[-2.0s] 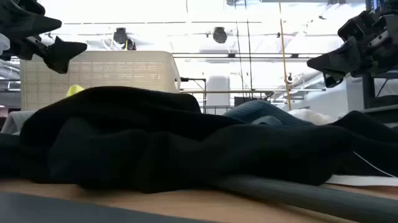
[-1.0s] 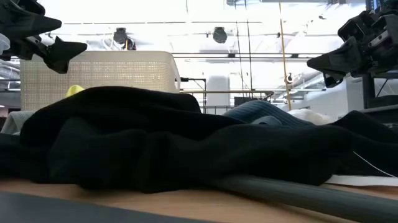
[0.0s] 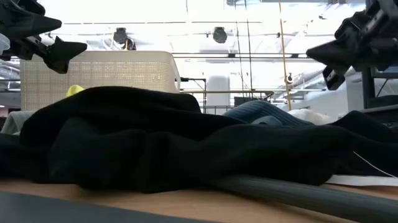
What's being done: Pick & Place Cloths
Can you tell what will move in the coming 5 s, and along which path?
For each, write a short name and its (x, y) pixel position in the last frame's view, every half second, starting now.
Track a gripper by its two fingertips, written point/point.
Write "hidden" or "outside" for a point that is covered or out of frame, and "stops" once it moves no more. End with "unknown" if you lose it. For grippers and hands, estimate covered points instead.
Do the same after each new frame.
blue ribbed sock: (269, 120) (269, 120) (269, 120) (269, 120) (269, 120) (269, 120) (269, 120) (268, 120) (264, 112) (249, 70) (241, 31)
robot's left gripper: (86, 46)/(59, 24) (88, 42)/(65, 19) (86, 8)/outside (83, 4)/outside (82, 2)/outside (85, 7)/outside (85, 7)/outside (85, 7)/outside (87, 12)/outside (89, 14)/outside outside
robot's right gripper: (308, 67)/(308, 67) (307, 33)/(307, 34) (306, 17)/(306, 17) (296, 23)/(296, 23) (286, 38)/(285, 46) (310, 42)/(295, 54) (309, 104)/(293, 105) (293, 128)/(280, 124) (288, 132)/(287, 131) (246, 27)/(246, 27) outside

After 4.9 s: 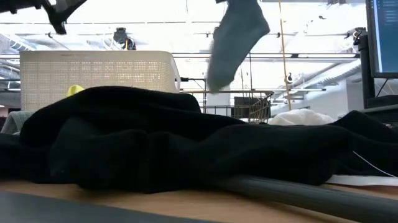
blue ribbed sock: (236, 36) (244, 16) (209, 19) (216, 22) (213, 26) (202, 35) (197, 35) (140, 25) (49, 9) hidden hidden
robot's right gripper: outside outside outside outside outside outside outside outside outside outside outside/(209, 6)

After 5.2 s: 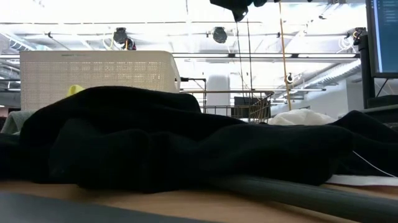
robot's left gripper: outside outside outside outside outside outside outside outside (79, 29)/(68, 20) (97, 62)/(61, 52) (104, 87)/(67, 82)
robot's right gripper: outside/(209, 6) outside/(209, 5) outside/(209, 5) outside/(209, 6) (217, 2)/(212, 12) (234, 25)/(227, 34) (251, 12)/(249, 14) (253, 10)/(253, 10) (253, 10)/(253, 11) (255, 13)/(255, 13) (259, 18)/(259, 18)

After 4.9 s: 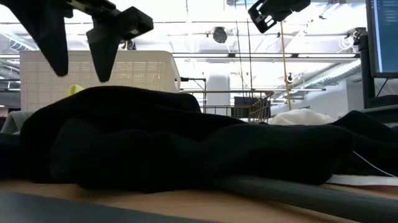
light grey sock: (37, 126) (37, 126) (37, 127) (77, 76) hidden hidden hidden hidden hidden hidden hidden
robot's left gripper: (103, 81)/(66, 76) (99, 117)/(62, 119) (73, 115)/(71, 115) (96, 51)/(96, 51) outside outside outside outside outside outside outside
robot's right gripper: (258, 17)/(258, 17) (261, 18)/(260, 18) (261, 18)/(261, 18) (261, 18)/(261, 18) (259, 16)/(259, 16) (255, 12)/(255, 12) (246, 7)/(246, 7) (241, 8)/(241, 8) stops

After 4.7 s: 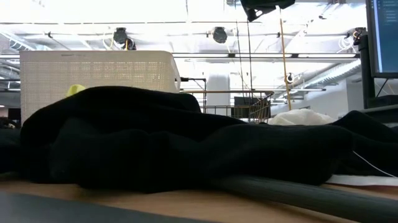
robot's right gripper: (241, 9)/(241, 9) (241, 9)/(241, 9) (241, 9)/(241, 9) (237, 15)/(237, 15) (237, 15)/(237, 15) (237, 14)/(237, 14) (237, 14)/(237, 14) (237, 14)/(237, 14) (238, 15)/(238, 15) (256, 36)/(256, 36) (269, 35)/(269, 35)

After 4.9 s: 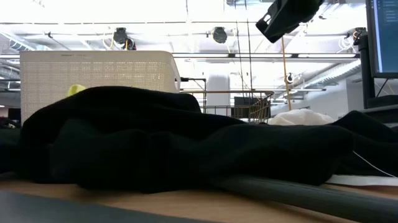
robot's left gripper: outside outside outside (143, 18)/outside (153, 49)/(159, 32) (160, 43)/(166, 25) (157, 38)/(162, 19) stops
robot's right gripper: (266, 38)/(266, 38) (288, 40)/(288, 40) (310, 57)/(310, 57) (343, 47)/(343, 47) (344, 48)/(344, 48) (321, 21)/(320, 22) (358, 11)/(329, 28) outside/(362, 62) outside/(364, 76) outside/(356, 111) (396, 119)/(341, 123)

